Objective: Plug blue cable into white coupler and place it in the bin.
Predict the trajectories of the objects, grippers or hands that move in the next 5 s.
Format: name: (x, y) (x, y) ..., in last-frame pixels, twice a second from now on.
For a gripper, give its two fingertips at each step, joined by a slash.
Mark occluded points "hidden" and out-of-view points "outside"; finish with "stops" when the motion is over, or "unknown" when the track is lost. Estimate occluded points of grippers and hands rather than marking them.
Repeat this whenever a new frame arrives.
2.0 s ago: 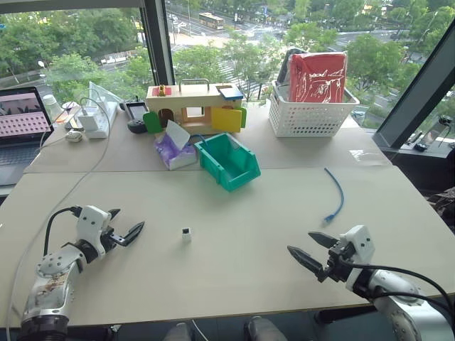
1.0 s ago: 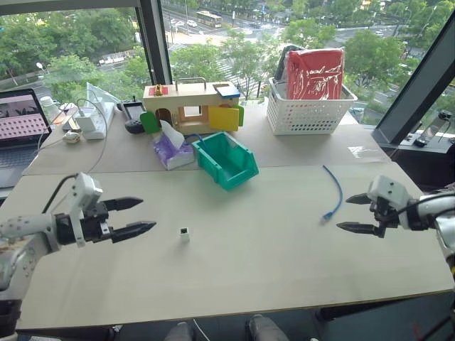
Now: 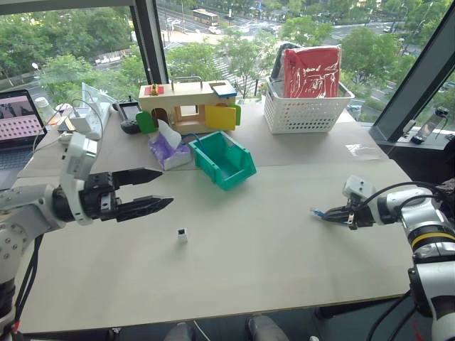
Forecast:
blue cable: (346, 214) (286, 231) (289, 232) (289, 232) (287, 234) (289, 234) (306, 224) (296, 227) (299, 229) stops
left gripper: (163, 173)/(174, 199) (193, 209)/(196, 242) (236, 202)/(236, 234) (254, 224)/(253, 254) (257, 240)/(257, 249) (255, 239)/(257, 243) (279, 234)/(282, 240) (269, 235)/(272, 242) (274, 237)/(277, 243) stops
right gripper: (323, 215)/(321, 219) (260, 235)/(259, 240) (264, 211)/(262, 240) (294, 224)/(286, 253) (307, 232)/(295, 261) (308, 234)/(294, 259) (284, 239)/(290, 252) (277, 222)/(284, 243) (272, 225)/(279, 245) (273, 227)/(278, 243) (275, 229)/(278, 239)

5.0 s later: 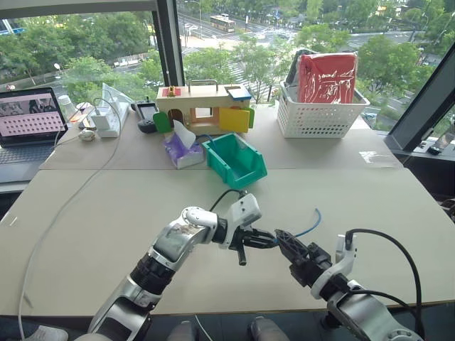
blue cable: (301, 231) (301, 226) (299, 221) (297, 215) (295, 217) (295, 220) (297, 227) (297, 226) (296, 226) (296, 224) (295, 221)
white coupler: hidden hidden hidden (193, 232) (193, 232) (194, 233) (196, 235) (198, 234) hidden (205, 234) (216, 232)
left gripper: (275, 238)/(278, 244) (245, 222)/(252, 233) (207, 204)/(218, 220) (168, 185)/(185, 207) (164, 213)/(190, 228) (181, 225)/(206, 238) (187, 232)/(212, 242) (189, 230)/(214, 238) (195, 229)/(209, 233) (205, 229)/(215, 237) (227, 229)/(229, 239)
right gripper: (275, 229)/(278, 239) (277, 228)/(279, 234) (277, 222)/(279, 228) (277, 215)/(279, 222) (275, 217)/(277, 223) (275, 221)/(276, 227) (276, 228)/(278, 234) (277, 228)/(278, 233) (277, 227)/(278, 233) (276, 225)/(277, 231) (275, 221)/(277, 227)

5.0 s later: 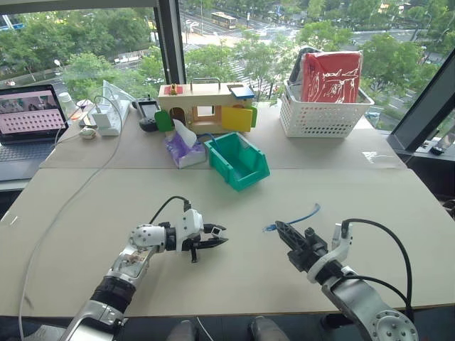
blue cable: (295, 221) (296, 217) (296, 217) (296, 217) (295, 218) (294, 218) (296, 213) (281, 206) (273, 200) stops
white coupler: (216, 232) (220, 232) (223, 229) (220, 230) (220, 231) (220, 231) (233, 230) (244, 229) stops
left gripper: (227, 229)/(229, 239) (230, 229)/(232, 239) (230, 221)/(233, 246) (224, 222)/(231, 248) (218, 224)/(228, 241) (211, 225)/(226, 235) (230, 226)/(237, 236) (244, 228)/(247, 237) stops
right gripper: (275, 221)/(277, 227) (276, 217)/(277, 223) (276, 216)/(278, 222) (276, 216)/(278, 222) (275, 217)/(277, 222) (274, 217)/(276, 223) (277, 215)/(279, 221) (259, 219)/(261, 225) (251, 215)/(254, 220) stops

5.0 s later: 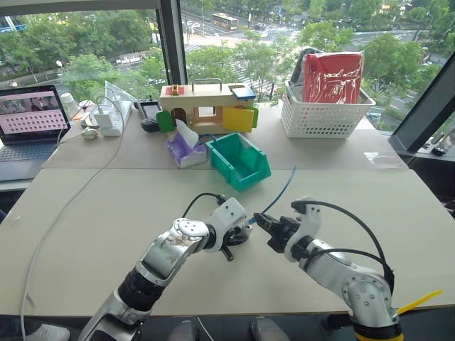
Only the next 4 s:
blue cable: (274, 200) (276, 198) (274, 195) (270, 194) (264, 193) (259, 193) (257, 192) (301, 135) (262, 110)
white coupler: (247, 229) (247, 229) (247, 229) (245, 230) (244, 230) (242, 230) (242, 230) (268, 173) (247, 148)
left gripper: (245, 227)/(249, 237) (245, 227)/(250, 237) (245, 227)/(249, 237) (244, 228)/(248, 237) (243, 228)/(246, 237) (241, 228)/(245, 237) (240, 228)/(244, 237) (228, 228)/(246, 249) (222, 232)/(241, 251)
right gripper: (254, 213)/(255, 219) (255, 215)/(257, 220) (254, 215)/(256, 220) (251, 215)/(253, 221) (247, 216)/(250, 222) (244, 217)/(246, 222) (243, 217)/(245, 223) (277, 158)/(279, 163) (250, 134)/(252, 139)

